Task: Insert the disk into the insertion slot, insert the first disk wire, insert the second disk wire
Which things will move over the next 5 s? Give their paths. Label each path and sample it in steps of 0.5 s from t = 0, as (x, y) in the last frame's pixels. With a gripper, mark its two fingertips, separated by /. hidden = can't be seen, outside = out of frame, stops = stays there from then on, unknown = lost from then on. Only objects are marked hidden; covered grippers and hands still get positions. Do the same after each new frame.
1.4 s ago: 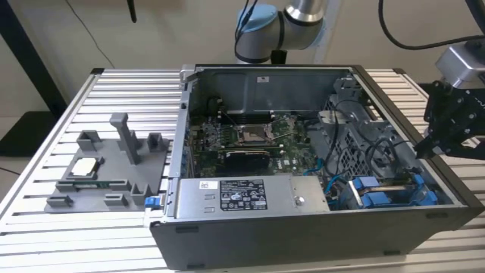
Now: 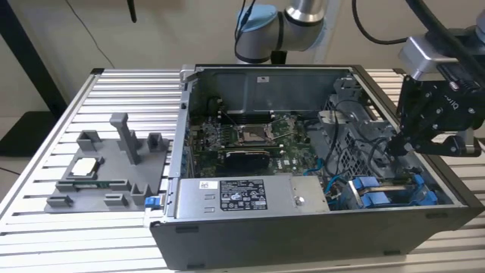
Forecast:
gripper: (394, 148)/(396, 151) (387, 150)/(389, 153) (385, 153)/(386, 156) (385, 157)/(387, 161) (390, 160)/(391, 164) (393, 163)/(395, 166) (394, 164)/(396, 168) (396, 168)/(398, 171) stops

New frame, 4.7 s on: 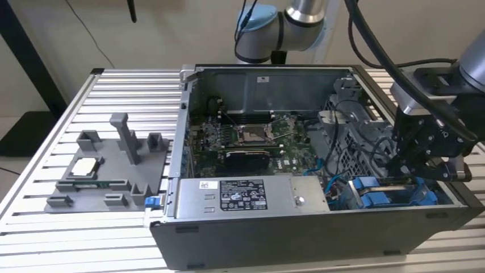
gripper: (394, 169)/(395, 172) (393, 168)/(395, 172) (393, 169)/(394, 172) (393, 170)/(394, 173) (392, 171)/(394, 174) (391, 172)/(392, 176) (389, 173)/(391, 177) (391, 166)/(395, 174) (391, 161)/(395, 168) (392, 157)/(396, 165) (396, 152)/(399, 160)

